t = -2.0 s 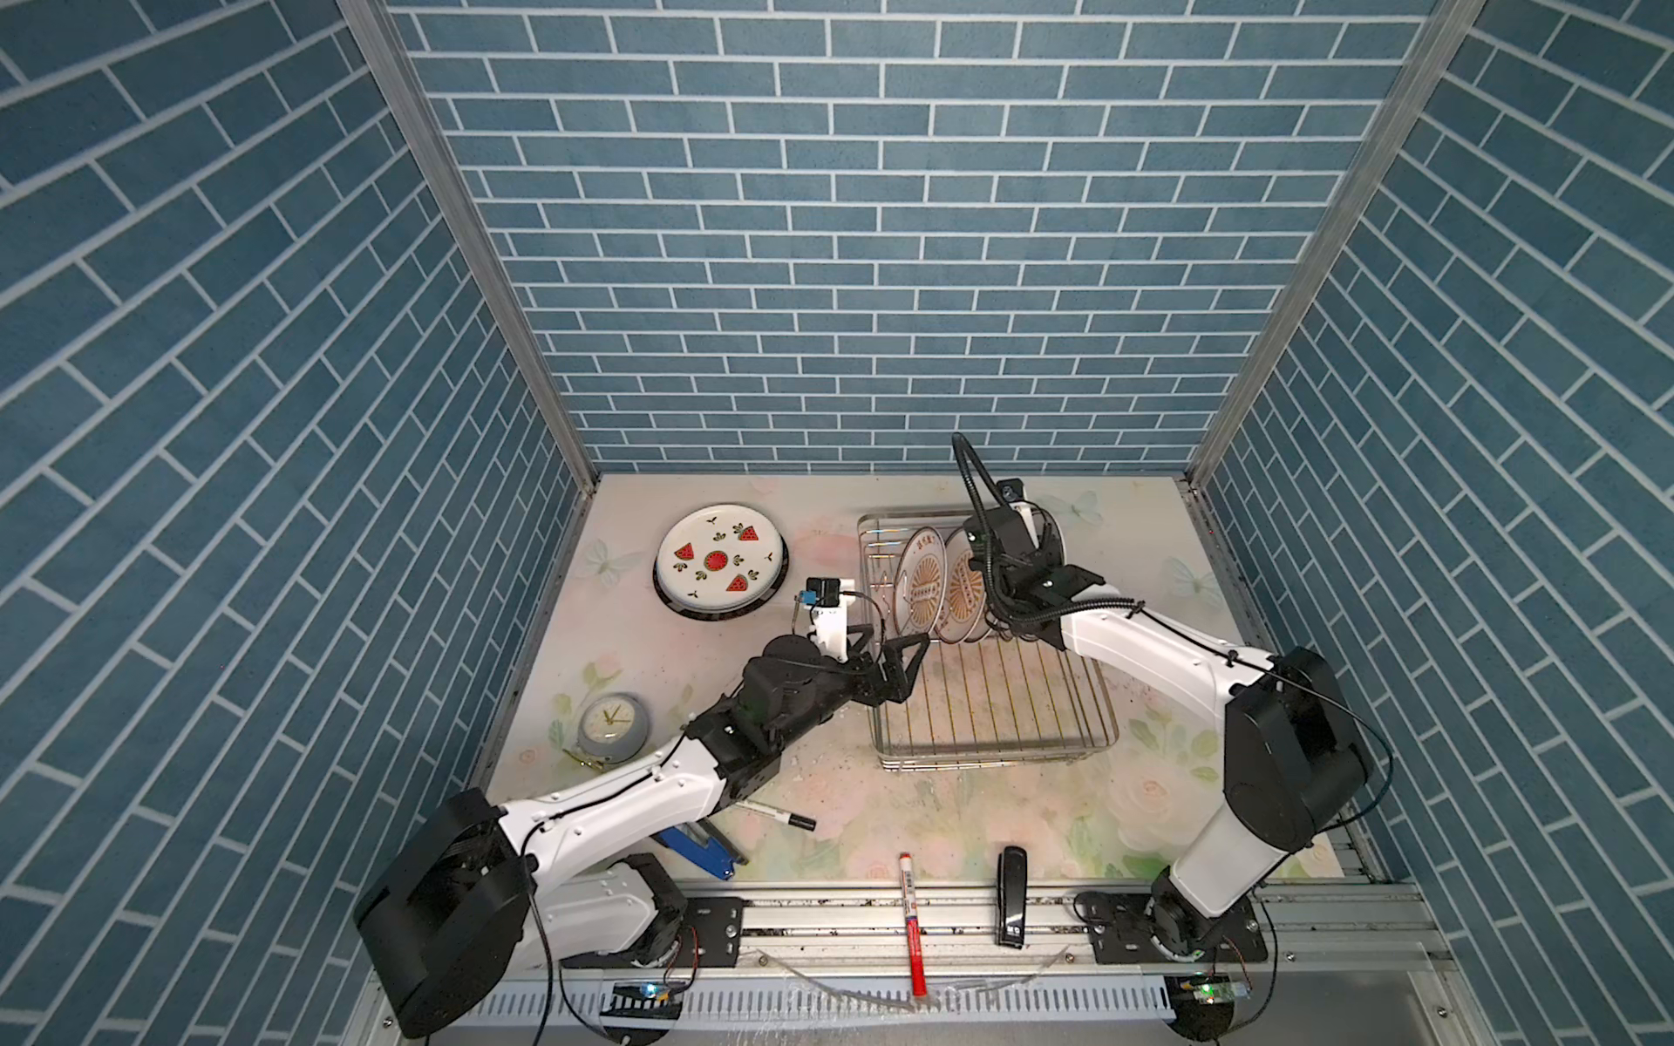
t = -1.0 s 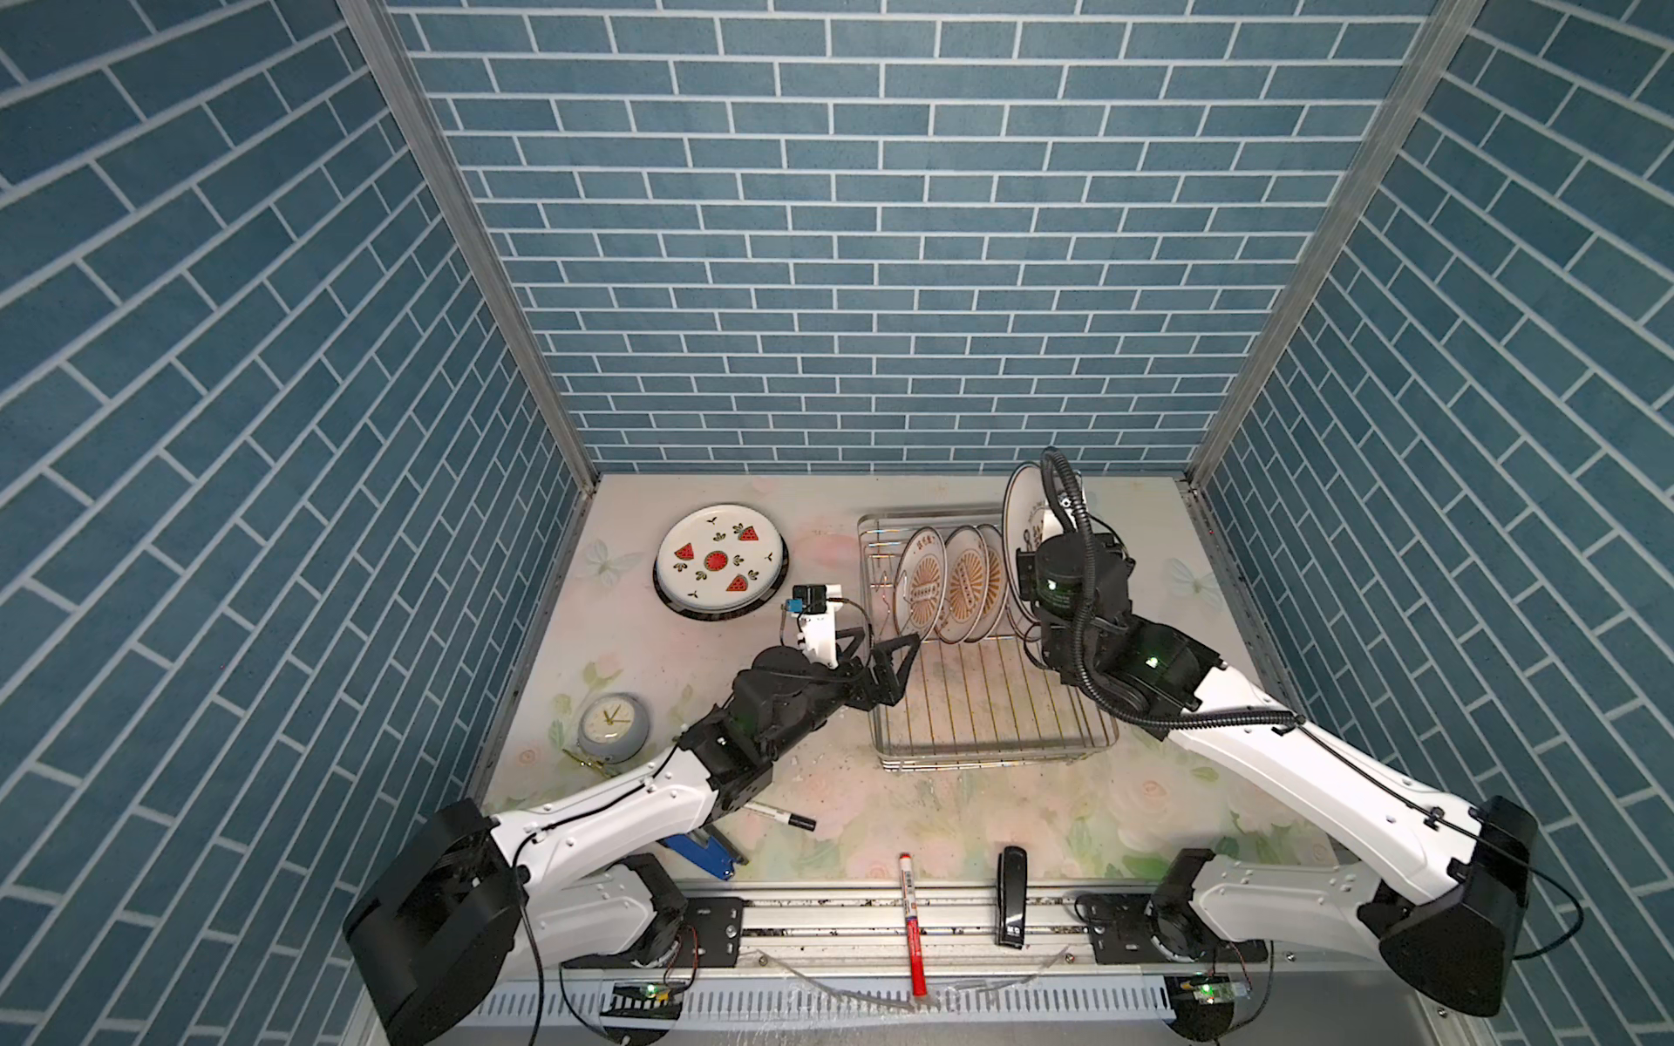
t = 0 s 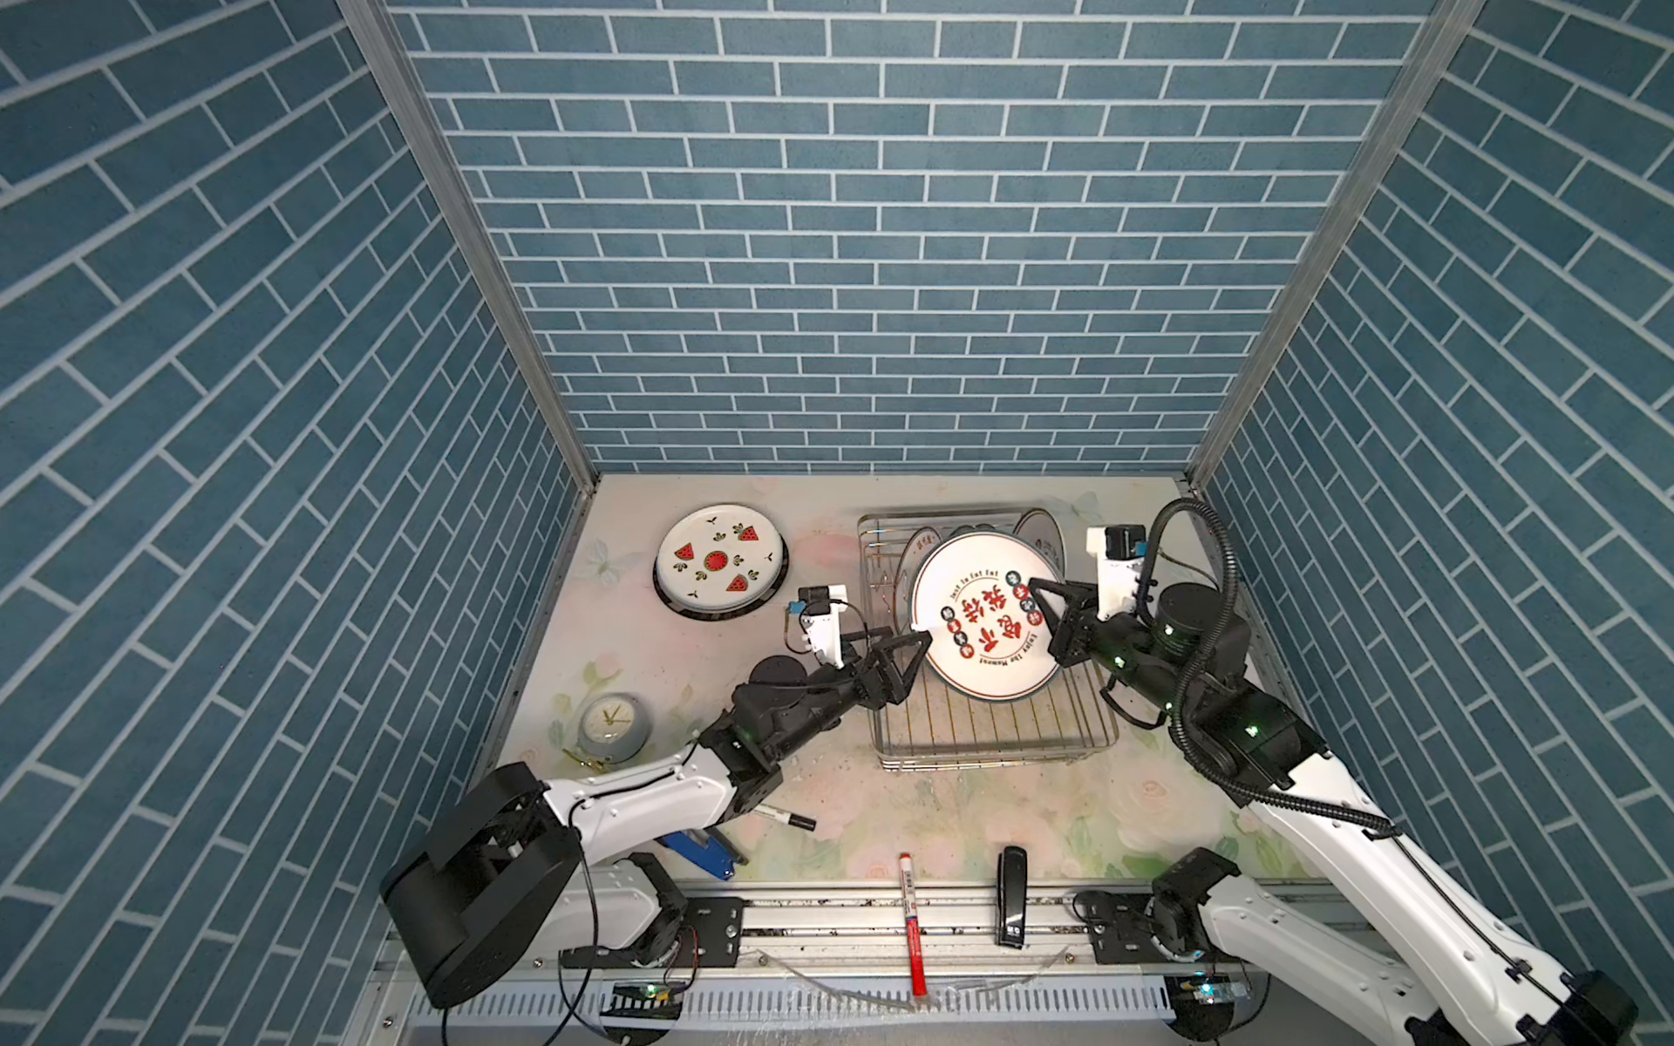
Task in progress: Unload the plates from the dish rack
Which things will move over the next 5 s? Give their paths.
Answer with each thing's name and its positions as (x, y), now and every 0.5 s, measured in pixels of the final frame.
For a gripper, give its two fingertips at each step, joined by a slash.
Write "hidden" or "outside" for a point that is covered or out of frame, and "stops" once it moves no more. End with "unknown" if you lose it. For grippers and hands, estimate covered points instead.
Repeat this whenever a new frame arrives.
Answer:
white plate with red characters: (991, 615) (965, 622) (960, 619) (959, 623) (952, 630) (902, 604) (847, 600) (800, 618) (777, 642) (774, 656) (775, 664)
robot's left gripper: (893, 631)/(929, 637) (901, 627)/(915, 630) (910, 633)/(915, 634) (912, 635)/(915, 635) (914, 648)/(917, 649) (864, 620)/(866, 620) (809, 625)/(811, 623) (765, 647)/(768, 644) (749, 672)/(751, 669) (748, 691)/(750, 687) (750, 701)/(753, 697)
robot's right gripper: (1029, 584)/(1035, 582) (1006, 585)/(1010, 583) (998, 582)/(1001, 580) (992, 582)/(1000, 579) (970, 593)/(1004, 579) (980, 586)/(1020, 572) (936, 604)/(979, 581) (883, 614)/(929, 577) (852, 623)/(898, 581) (826, 652)/(868, 604) (816, 670)/(855, 622)

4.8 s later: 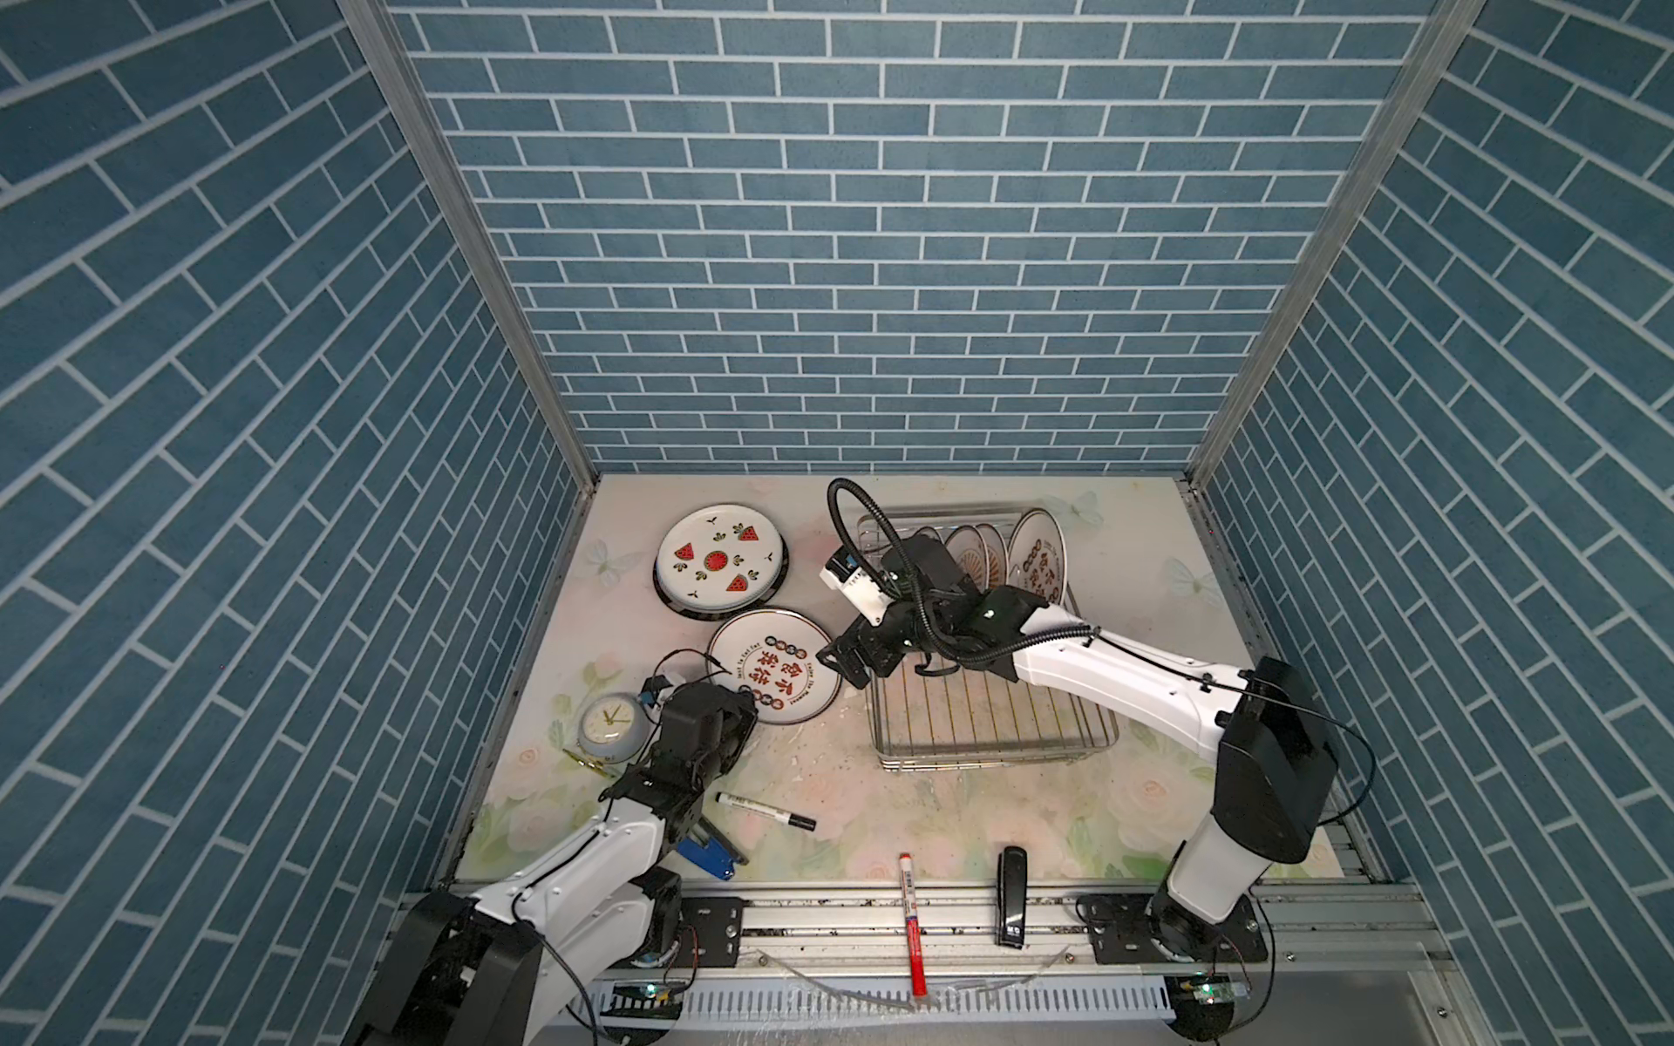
robot's left gripper: (748, 699)/(750, 694) (753, 699)/(755, 693) (752, 710)/(759, 695) (752, 711)/(764, 684) (735, 718)/(753, 673) (710, 701)/(737, 649) (748, 660)/(786, 630) (853, 635)/(892, 653) (896, 628)/(936, 647) (913, 616)/(955, 631) (913, 611)/(959, 624)
robot's right gripper: (819, 660)/(859, 612) (813, 668)/(852, 620) (810, 677)/(848, 630) (808, 680)/(846, 634) (806, 677)/(844, 631) (832, 645)/(884, 604) (933, 610)/(1000, 584) (1027, 580)/(1096, 581) (1042, 565)/(1085, 567) (1046, 549)/(1063, 550) (1053, 552)/(1072, 552)

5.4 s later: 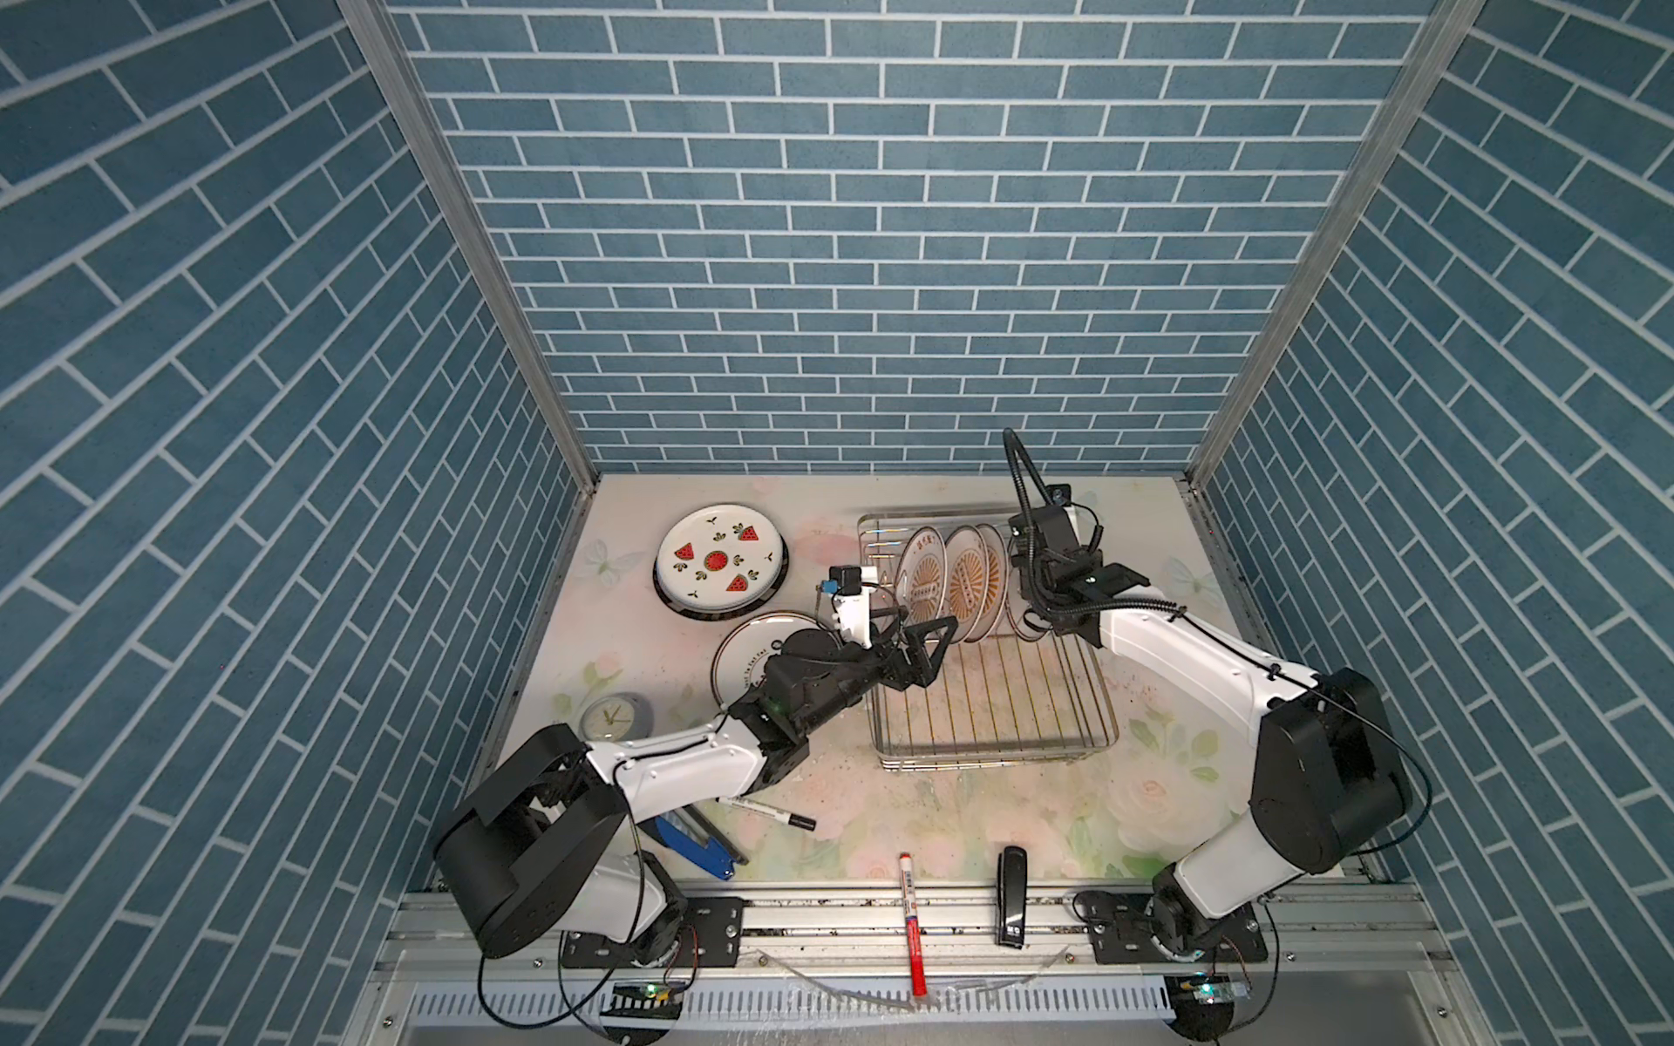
white plate with red characters: (1036, 570) (1036, 570) (1034, 571) (1032, 572) (1044, 562) (1057, 545) (1048, 550) (1024, 563) (972, 591) (955, 628) (955, 628)
robot's left gripper: (908, 610)/(955, 622) (893, 623)/(941, 634) (892, 622)/(940, 634) (891, 622)/(939, 634) (890, 624)/(938, 635) (892, 625)/(939, 637) (890, 622)/(939, 633) (886, 625)/(934, 637) (874, 630)/(914, 648) (887, 641)/(905, 652) (895, 645)/(903, 651)
robot's right gripper: (1056, 558)/(1074, 558) (1054, 549)/(1068, 549) (1057, 551)/(1063, 551) (1055, 540)/(1061, 540) (1072, 527)/(1078, 527) (1099, 535)/(1107, 535) (1098, 539)/(1105, 539) (1071, 551)/(1077, 551) (1020, 568)/(1024, 566) (1016, 603)/(1020, 601) (1011, 605)/(1014, 603)

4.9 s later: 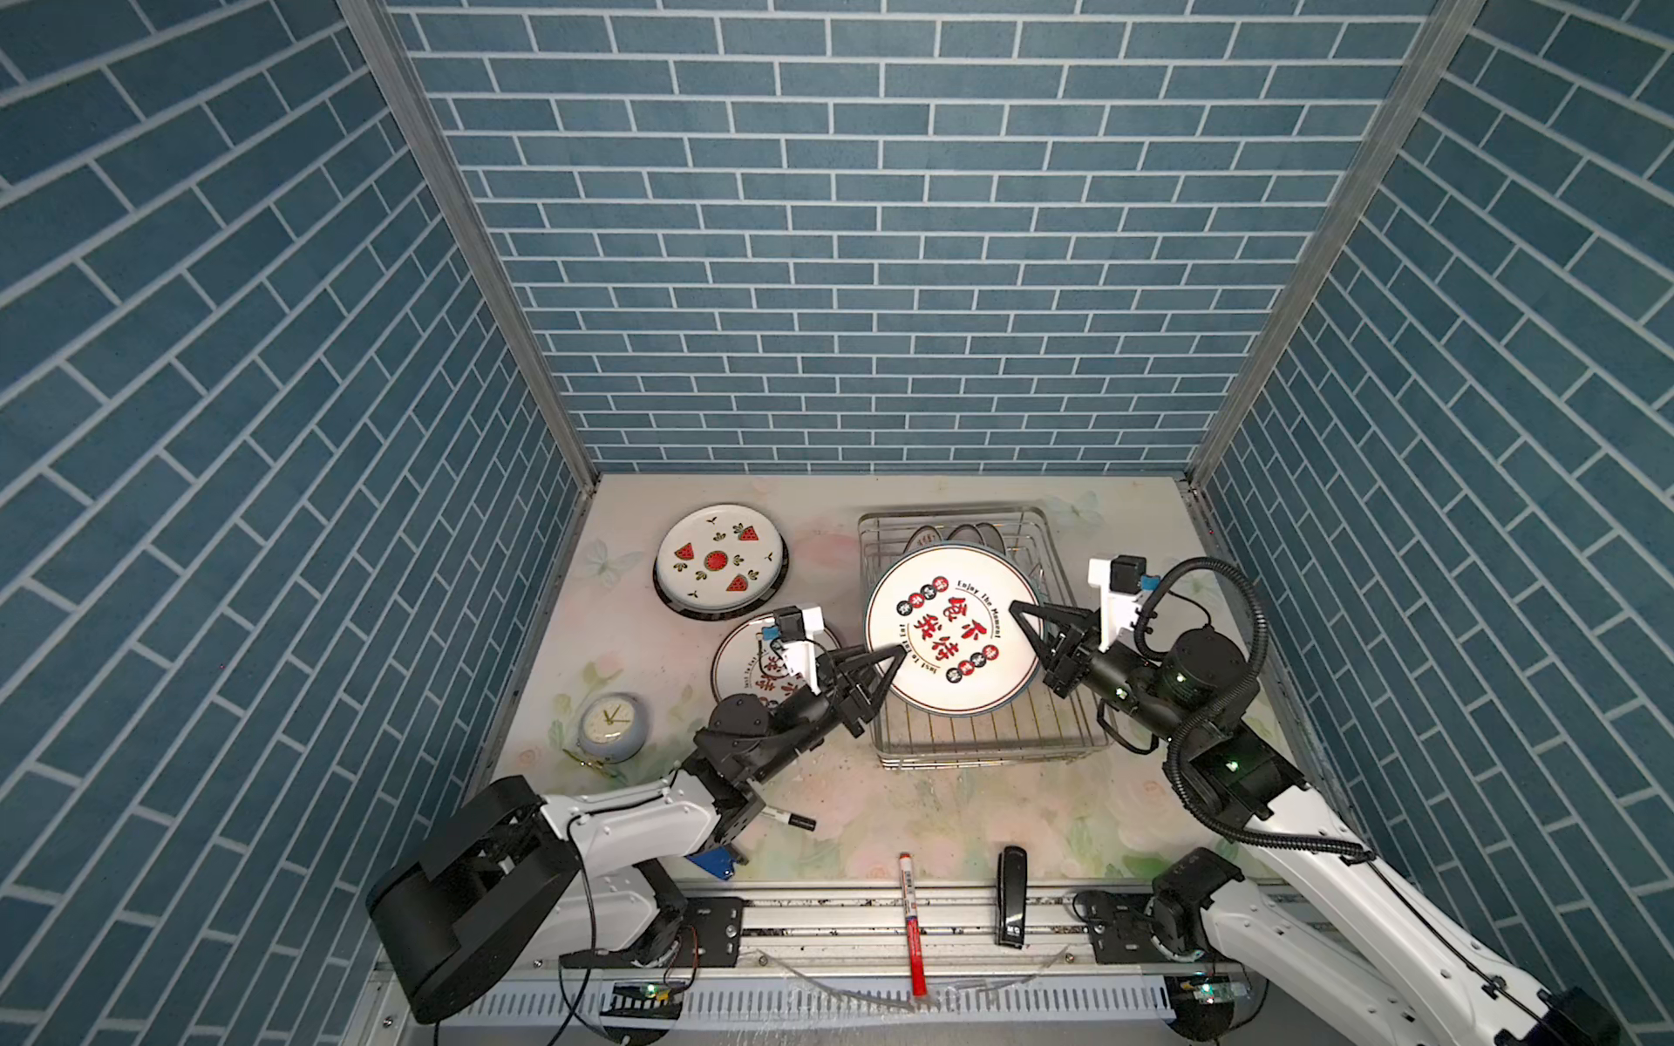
white plate with red characters: (957, 628) (949, 628) (951, 630) (952, 634) (936, 629) (901, 623) (831, 613) (776, 635) (766, 650) stops
robot's left gripper: (893, 644)/(904, 651) (898, 646)/(901, 648) (900, 646)/(903, 647) (902, 649)/(904, 650) (892, 649)/(895, 649) (854, 647)/(857, 647) (790, 644)/(792, 643) (746, 670)/(748, 668) (732, 692)/(734, 689) (738, 700)/(741, 696) (749, 697)/(751, 693)
robot's right gripper: (1014, 604)/(1017, 602) (1007, 604)/(1010, 602) (1004, 604)/(1011, 600) (989, 615)/(1023, 596) (993, 610)/(1034, 593) (985, 614)/(1027, 597) (925, 629)/(966, 599) (878, 639)/(924, 605) (835, 617)/(882, 587) (803, 634)/(850, 601) (801, 646)/(847, 612)

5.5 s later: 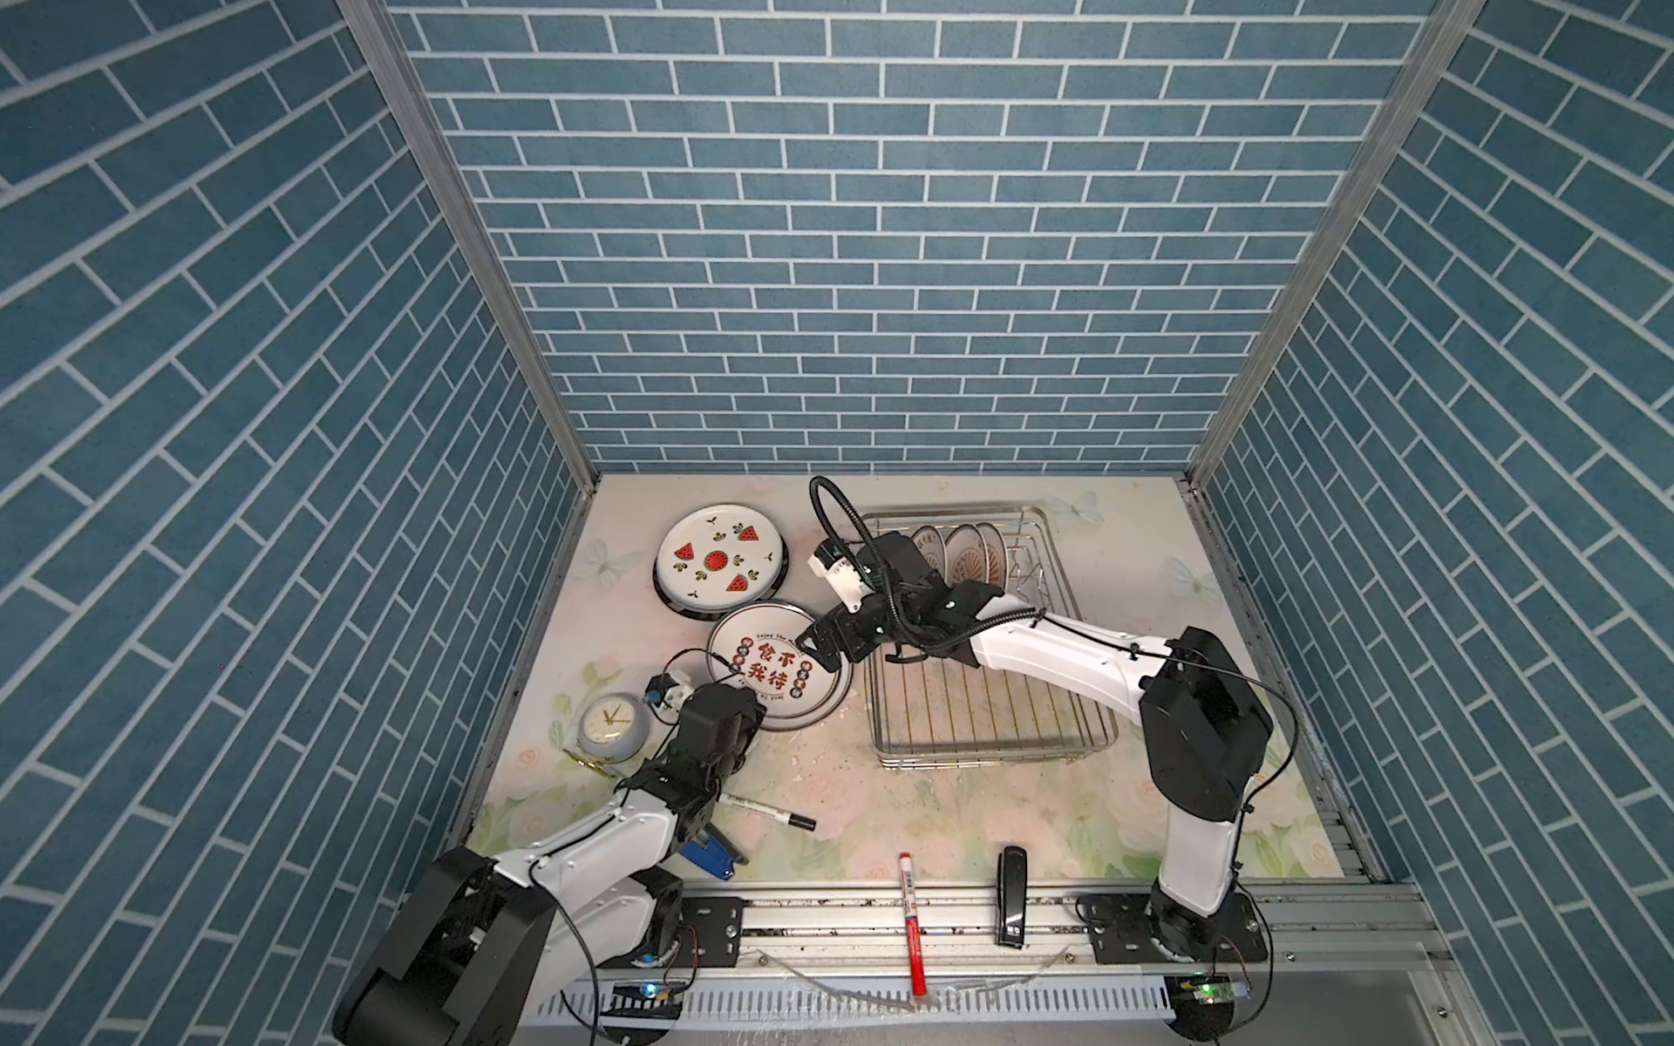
robot's left gripper: (748, 696)/(751, 690) (744, 700)/(754, 681) (734, 704)/(754, 673) (731, 702)/(753, 670) (719, 707)/(748, 668) (704, 705)/(747, 655) (717, 667)/(769, 640) (766, 642)/(813, 637) (829, 627)/(874, 638) (863, 615)/(909, 627) (860, 619)/(904, 626)
robot's right gripper: (797, 645)/(843, 610) (798, 645)/(844, 609) (799, 648)/(844, 612) (800, 651)/(845, 615) (801, 649)/(847, 613) (801, 647)/(848, 609) (837, 633)/(889, 589) (920, 619)/(982, 579) (962, 600)/(1025, 576) (967, 590)/(1021, 576) (948, 551)/(971, 547)

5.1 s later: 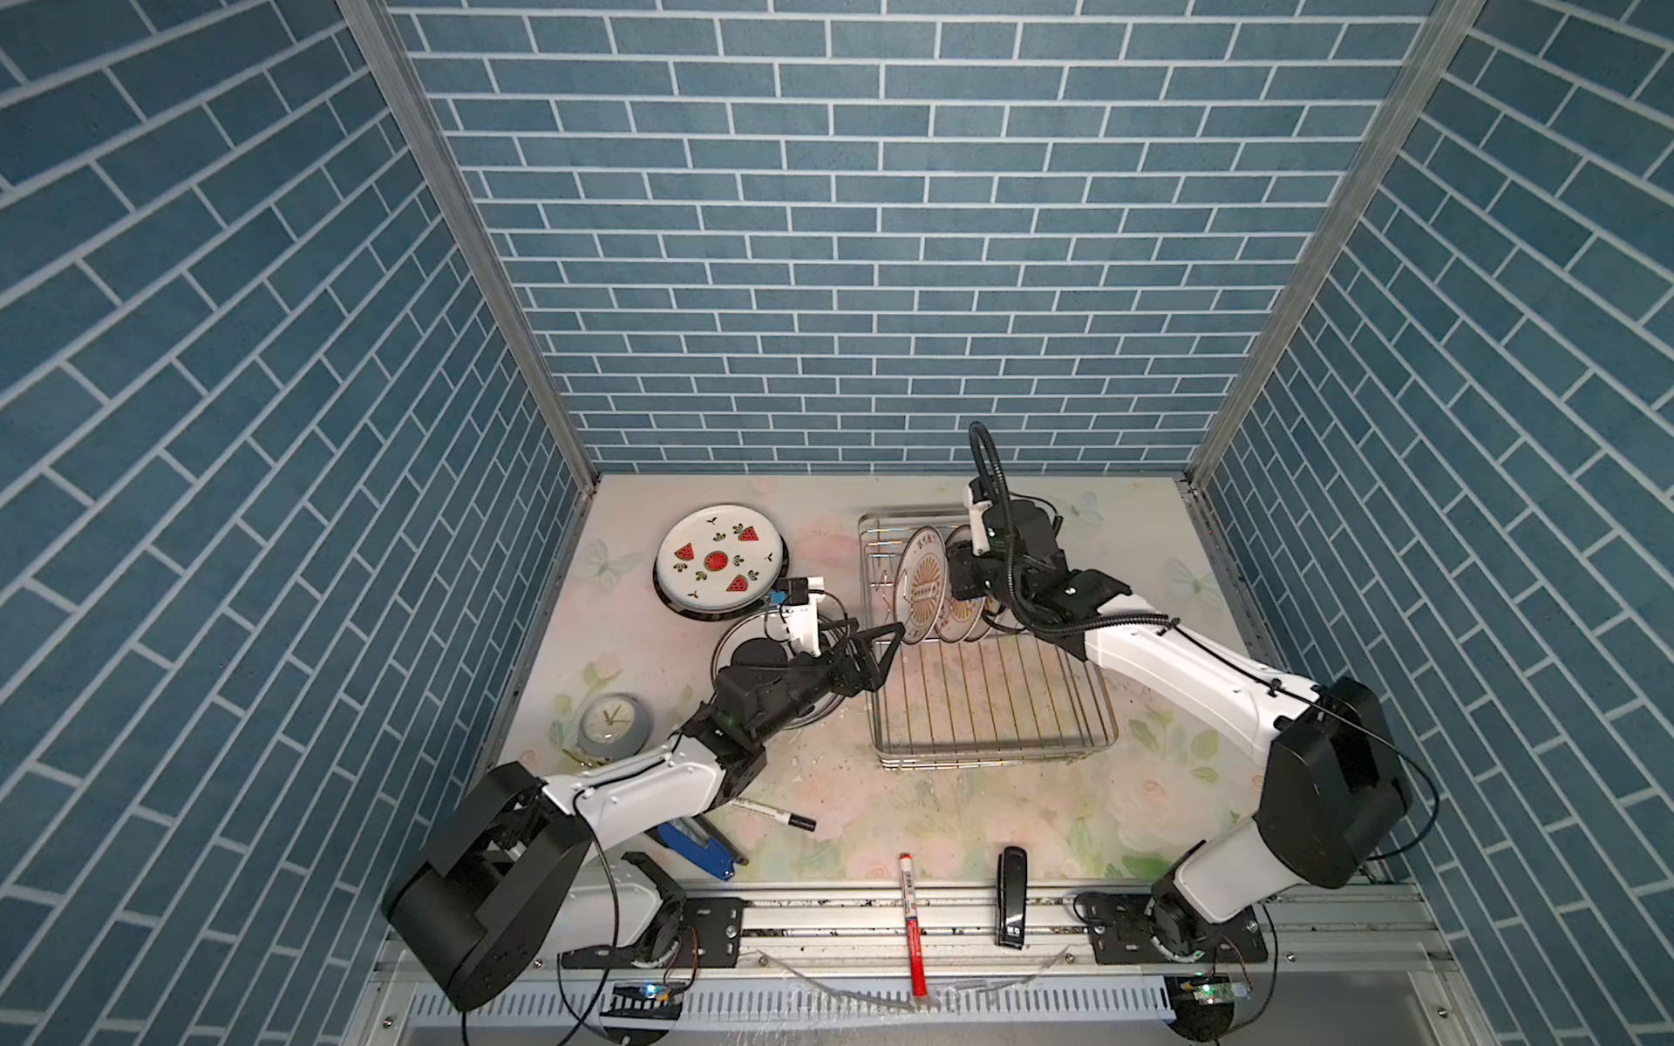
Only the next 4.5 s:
white plate with orange sunburst: (918, 586) (918, 586) (918, 586) (918, 586) (922, 579) (928, 568) (944, 577) (968, 606) (988, 630) (983, 624)
robot's left gripper: (859, 622)/(902, 628) (852, 628)/(895, 634) (853, 630)/(893, 635) (842, 632)/(883, 638) (835, 636)/(877, 640) (837, 638)/(879, 641) (848, 635)/(888, 637) (868, 626)/(911, 632) (868, 626)/(913, 642) (899, 634)/(924, 643)
robot's right gripper: (946, 552)/(968, 548) (939, 560)/(964, 555) (926, 556)/(944, 552) (934, 551)/(942, 550) (933, 545)/(939, 544) (943, 527)/(949, 526) (966, 540)/(972, 538) (1001, 557)/(1007, 556) (1042, 597)/(1046, 596) (1037, 591)/(1039, 591)

